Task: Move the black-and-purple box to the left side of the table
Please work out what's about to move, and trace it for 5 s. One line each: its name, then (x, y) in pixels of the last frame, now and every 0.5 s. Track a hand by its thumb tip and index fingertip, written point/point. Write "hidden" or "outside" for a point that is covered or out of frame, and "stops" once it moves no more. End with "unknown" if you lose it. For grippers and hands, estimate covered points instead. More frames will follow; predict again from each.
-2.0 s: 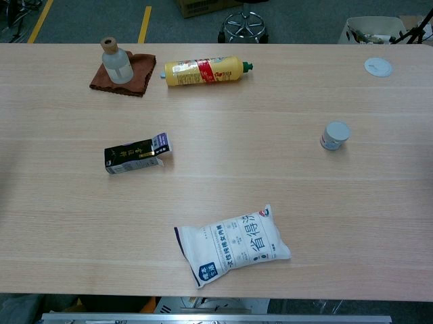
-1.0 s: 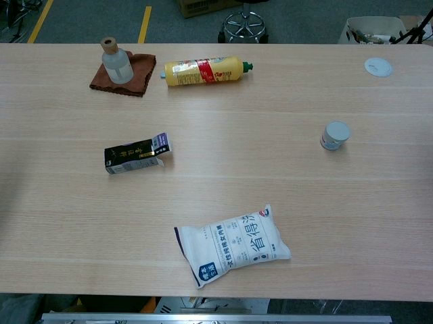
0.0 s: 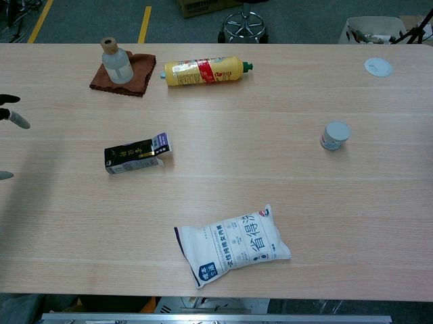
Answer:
left robot hand: (12, 175)/(28, 127) (46, 174)/(63, 129) (68, 176)/(86, 131) (88, 178)/(108, 136) (106, 174)/(126, 133) (112, 172)/(130, 130) (112, 169)/(128, 128) (110, 163)/(123, 122) (108, 165)/(124, 125) (106, 170)/(124, 133) (109, 167)/(126, 136)

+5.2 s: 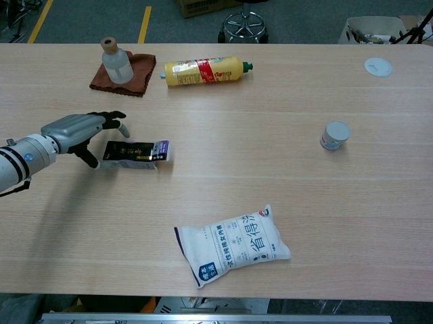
black-and-purple box: (136, 155) (136, 155) (135, 155) (131, 148) (107, 135) (82, 116) (66, 106) (62, 104) (54, 100) (43, 109) (38, 133)
left robot hand: (112, 164)/(128, 136) (111, 163)/(125, 139) (110, 163)/(121, 142) (103, 153)/(116, 133) (80, 135)/(97, 114) (53, 113)/(75, 92) (35, 101)/(60, 80) (30, 99)/(54, 79) (23, 98)/(45, 76) (12, 112)/(29, 87) (8, 133)/(23, 107)

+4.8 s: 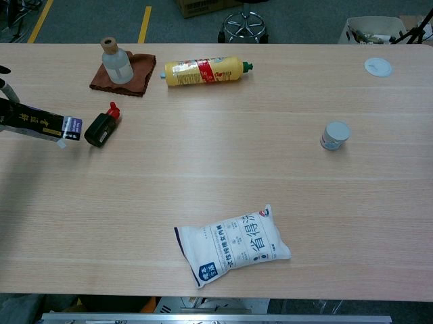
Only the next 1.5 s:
black-and-purple box: (35, 122) (41, 150) (39, 164) (39, 164)
left robot hand: (5, 127)/(18, 102) (12, 143)/(29, 115) (1, 142)/(8, 93) outside

